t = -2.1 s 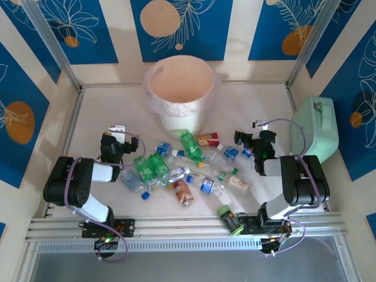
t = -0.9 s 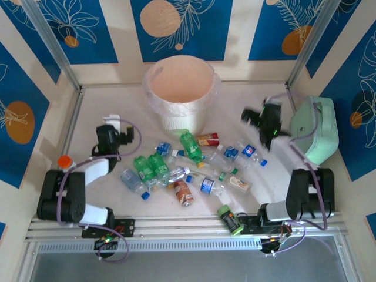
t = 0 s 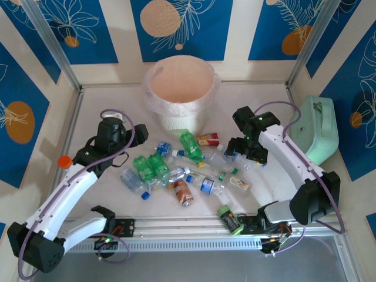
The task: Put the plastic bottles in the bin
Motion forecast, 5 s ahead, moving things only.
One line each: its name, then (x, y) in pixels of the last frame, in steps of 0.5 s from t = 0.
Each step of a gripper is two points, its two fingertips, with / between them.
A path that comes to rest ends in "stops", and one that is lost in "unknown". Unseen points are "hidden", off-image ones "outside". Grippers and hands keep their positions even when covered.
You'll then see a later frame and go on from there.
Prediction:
clear Pepsi bottle with blue cap: (251, 153) (251, 153) (251, 152) (253, 150) (254, 150) (256, 146) (249, 128) (223, 106) (209, 95) (207, 91) (202, 84)
clear water bottle with red logo: (167, 178) (167, 178) (167, 178) (167, 178) (167, 178) (167, 178) (167, 178) (166, 180) (166, 189) (164, 202) (163, 212)
robot's left gripper: (116, 134)/(135, 129) (118, 136)/(136, 130) (120, 138)/(138, 132) (122, 138)/(140, 133) (125, 137)/(141, 131) (126, 135)/(142, 130) (132, 124)/(147, 119) (172, 108)/(183, 106) (189, 106)/(194, 105) (194, 108)/(196, 108) (185, 100)/(187, 100)
robot's right gripper: (237, 154)/(260, 160) (247, 151)/(268, 158) (246, 145)/(266, 151) (248, 142)/(268, 149) (248, 144)/(264, 149) (253, 142)/(265, 147) (253, 121)/(265, 127) (219, 86)/(227, 94) (210, 75)/(214, 84) (209, 73)/(212, 82) (225, 71)/(234, 88)

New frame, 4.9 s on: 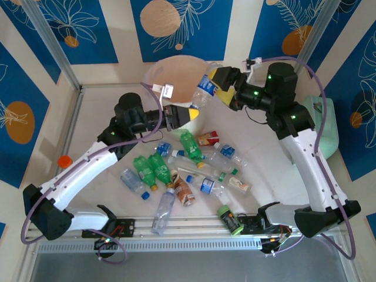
clear Pepsi bottle with blue cap: (206, 88) (185, 72) hidden hidden hidden hidden hidden hidden hidden hidden hidden
clear water bottle with red logo: (163, 212) (163, 212) (163, 212) (163, 212) (163, 212) (163, 212) (166, 199) (170, 183) (175, 140) (182, 103) (184, 93)
robot's left gripper: (191, 106)/(193, 106) (162, 71)/(166, 71) (153, 89)/(167, 89) (126, 132)/(146, 136) (141, 179)/(161, 187) (151, 188)/(168, 198) (155, 192)/(166, 199) (158, 182)/(169, 187) (156, 126)/(165, 123) (170, 85)/(172, 80) (171, 76)/(169, 71)
robot's right gripper: (213, 73)/(220, 89) (243, 98)/(256, 116) (239, 111)/(255, 128) (233, 118)/(250, 133) (232, 119)/(249, 135) (233, 123)/(250, 138) (236, 123)/(252, 139) (233, 122)/(249, 137) (211, 113)/(223, 121) (207, 102)/(215, 109) (192, 104)/(200, 111)

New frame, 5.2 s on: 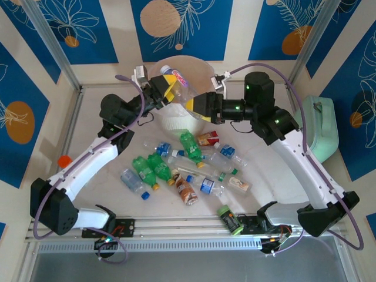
robot's left gripper: (172, 77)/(169, 71) (172, 78)/(170, 72) (173, 81)/(171, 72) (131, 87)/(144, 74) (108, 138)/(130, 128) (108, 151)/(127, 142) (113, 150)/(129, 142) (120, 151)/(134, 143) stops
robot's right gripper: (187, 102)/(195, 109) (184, 100)/(190, 105) (185, 100)/(190, 104) (188, 82)/(195, 88) (185, 70)/(194, 75) (187, 68)/(202, 77) (196, 106)/(213, 108) (203, 162)/(219, 161) (198, 164)/(209, 164) stops

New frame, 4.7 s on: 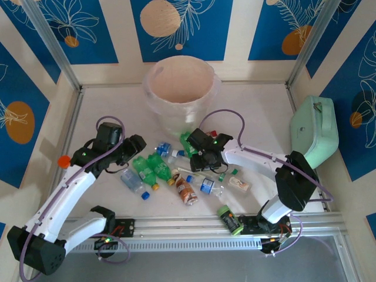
green bottle with yellow cap: (192, 149) (193, 148) (194, 147) (179, 147) (174, 128) (185, 84) (189, 80) (190, 84) hidden hidden hidden
robot's right gripper: (198, 164)/(210, 163) (197, 163)/(208, 161) (199, 162)/(205, 161) (192, 167)/(198, 165) (177, 139)/(184, 137) (183, 98)/(189, 98) (190, 89)/(196, 90) (187, 86)/(200, 89) (186, 137)/(201, 133) (193, 164)/(209, 158) (191, 170)/(207, 161)

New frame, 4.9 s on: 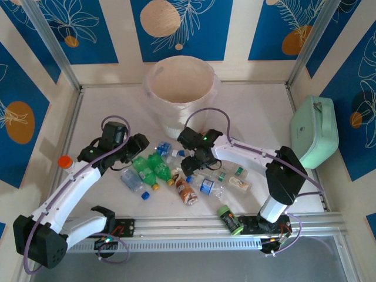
square clear bottle with white label: (192, 167) (190, 167) (190, 167) (188, 166) (188, 166) (184, 163) (179, 159) (175, 156) (175, 156) (178, 148) (179, 133)
blue-label bottle with blue cap: (206, 185) (206, 187) (206, 187) (207, 190) (206, 192) stops
robot's left gripper: (127, 150)/(139, 142) (128, 150)/(139, 142) (128, 151)/(139, 143) (128, 151)/(139, 143) (128, 151)/(139, 143) (127, 147)/(138, 139) (141, 137)/(152, 128) (153, 135)/(162, 129) (157, 133)/(161, 130) (157, 128)/(161, 125) (156, 114)/(160, 111)
robot's right gripper: (191, 168)/(207, 161) (192, 169)/(207, 160) (191, 169)/(206, 160) (191, 173)/(206, 163) (193, 171)/(205, 163) (193, 170)/(203, 162) (184, 167)/(194, 159) (180, 161)/(189, 155) (180, 161)/(189, 155) (179, 159)/(196, 149) (221, 135)/(242, 134)

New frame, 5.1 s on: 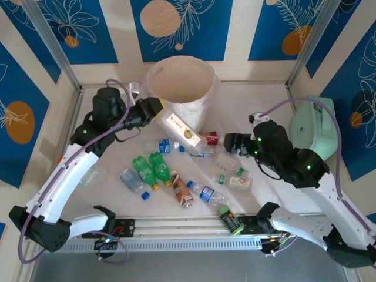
square clear bottle with white label: (179, 129) (175, 59) (173, 69) hidden hidden hidden hidden hidden hidden hidden hidden
bluish bottle with blue cap: (135, 183) (135, 183) (135, 183) (135, 183) (135, 183) (135, 183) (135, 183) (135, 183) (135, 184) (135, 184) (132, 165)
robot's left gripper: (154, 106)/(158, 103) (142, 46)/(146, 41) (148, 59)/(152, 55) (145, 63)/(156, 53) (122, 64)/(136, 55) (102, 147)/(117, 138) (106, 176)/(120, 165) (110, 178)/(123, 168) (113, 181)/(125, 171) (115, 182)/(125, 173) (113, 177)/(122, 169)
robot's right gripper: (231, 133)/(252, 135) (237, 139)/(255, 146) (239, 138)/(257, 147) (243, 134)/(258, 144) (241, 134)/(256, 144) (239, 138)/(253, 149) (240, 136)/(253, 148) (237, 140)/(250, 152) (234, 141)/(248, 153) (233, 140)/(247, 152) (229, 130)/(243, 141)

